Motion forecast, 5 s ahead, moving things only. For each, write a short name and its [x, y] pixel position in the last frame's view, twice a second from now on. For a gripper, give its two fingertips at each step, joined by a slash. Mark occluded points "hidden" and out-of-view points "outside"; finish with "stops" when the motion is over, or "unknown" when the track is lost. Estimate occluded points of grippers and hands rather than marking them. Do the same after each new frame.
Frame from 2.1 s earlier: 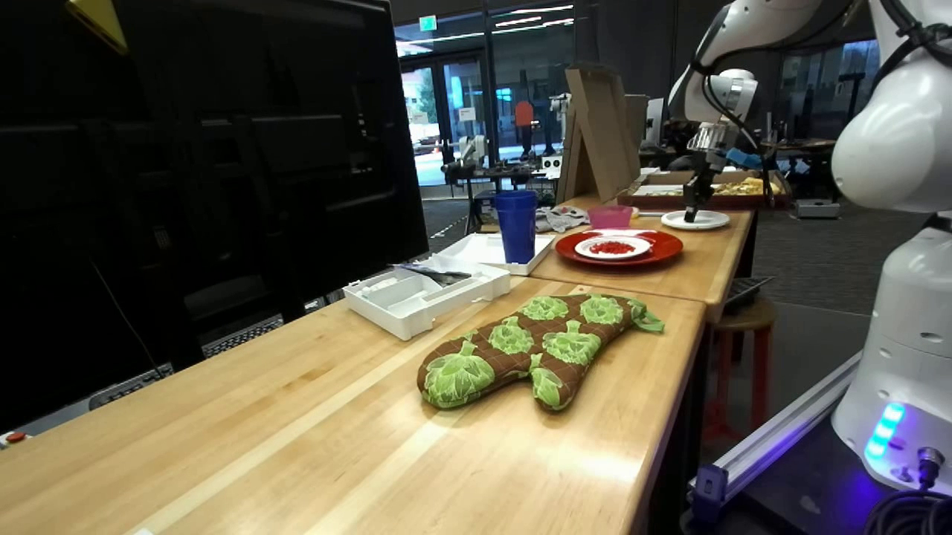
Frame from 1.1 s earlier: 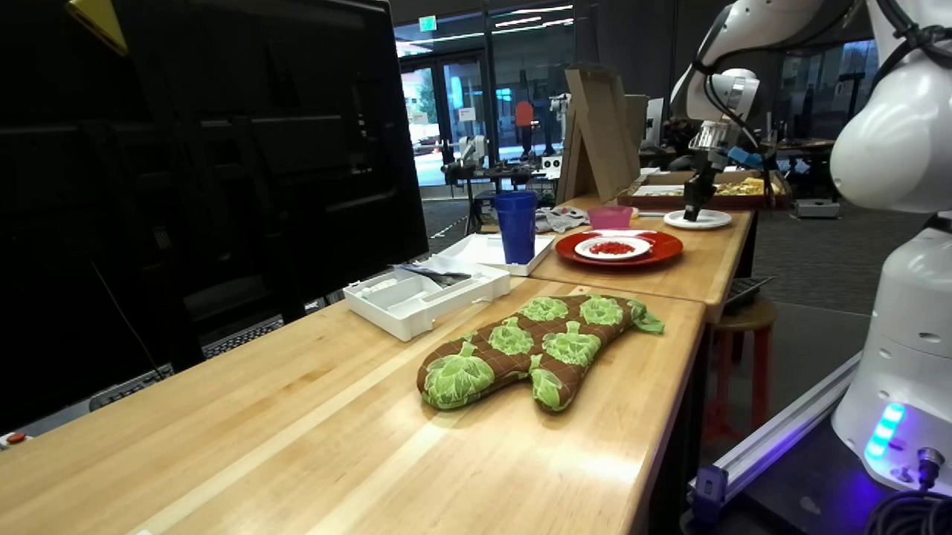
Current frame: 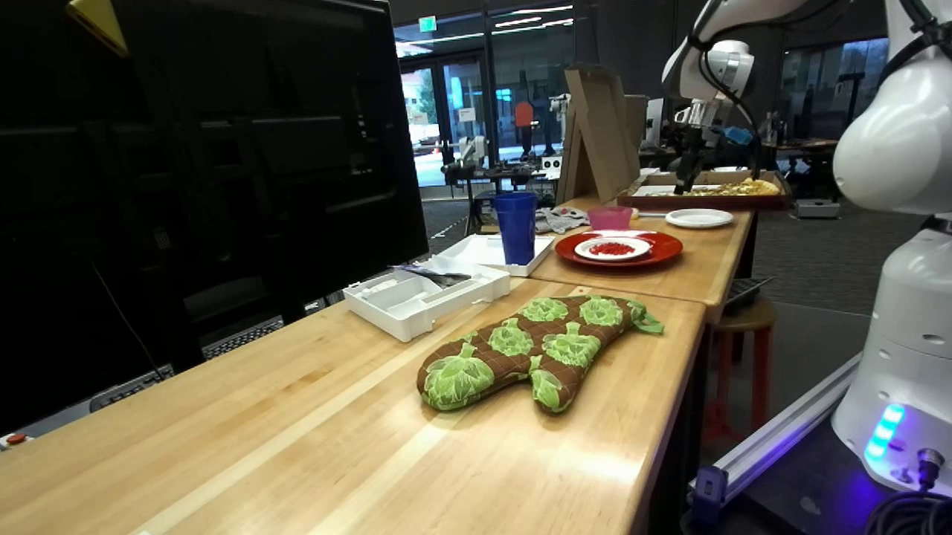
gripper: [686, 192]/[679, 195] [671, 185]/[668, 193] [663, 188]/[664, 197] [658, 193]/[659, 200] [652, 201]/[655, 207] [653, 207]/[656, 212] [653, 210]/[655, 214] stops

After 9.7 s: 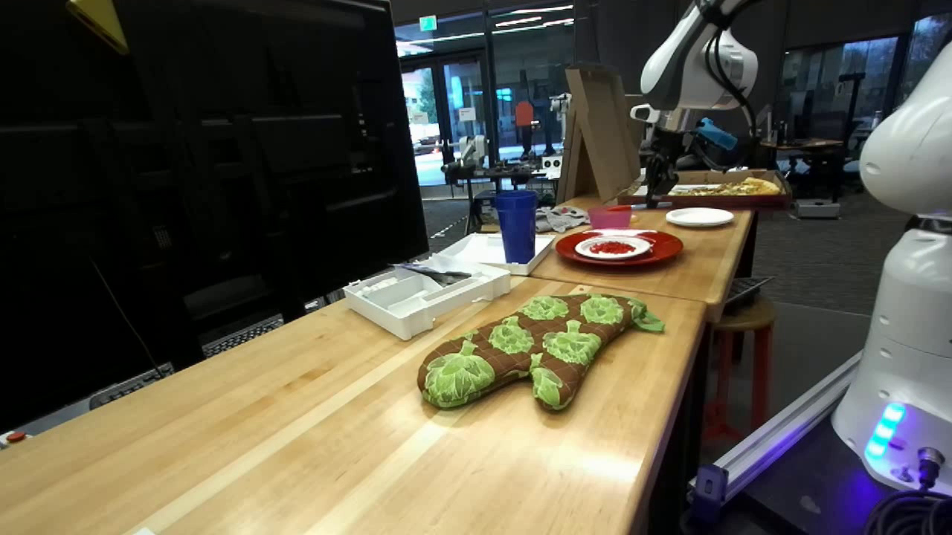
red-handled knife: [640, 207] [631, 219] [627, 222] [623, 223] [618, 227] stops
gripper: [649, 207]/[651, 209] [645, 221]/[647, 223] [640, 222]/[642, 224] [636, 223]/[637, 225] [629, 228]/[630, 230] [627, 232]/[628, 233] [625, 231]/[628, 235] [624, 226]/[630, 235] [629, 218]/[637, 229] [648, 204]/[657, 215] [670, 203]/[674, 214]

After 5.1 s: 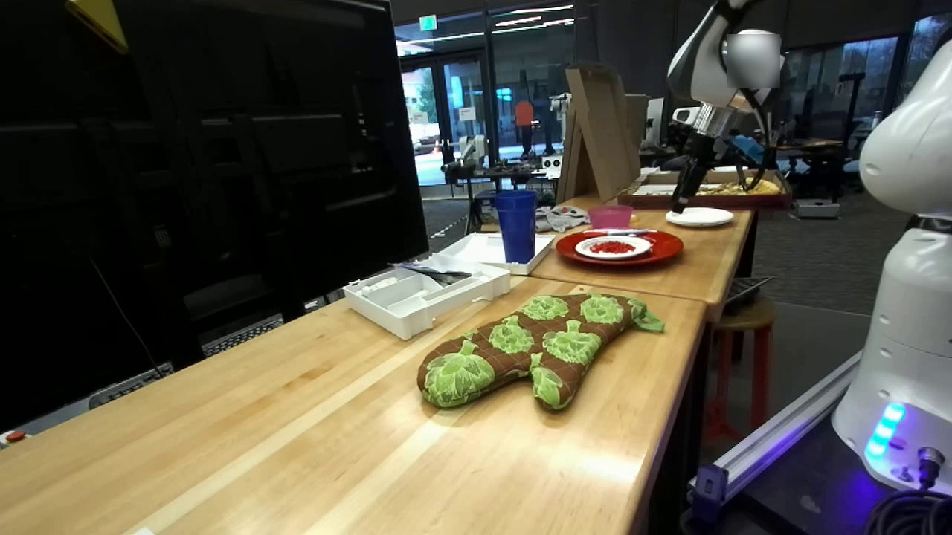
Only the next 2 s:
gripper: [674, 203]/[676, 214] [690, 203]/[683, 213] [709, 198]/[701, 211] [713, 192]/[707, 206] [713, 189]/[707, 203]

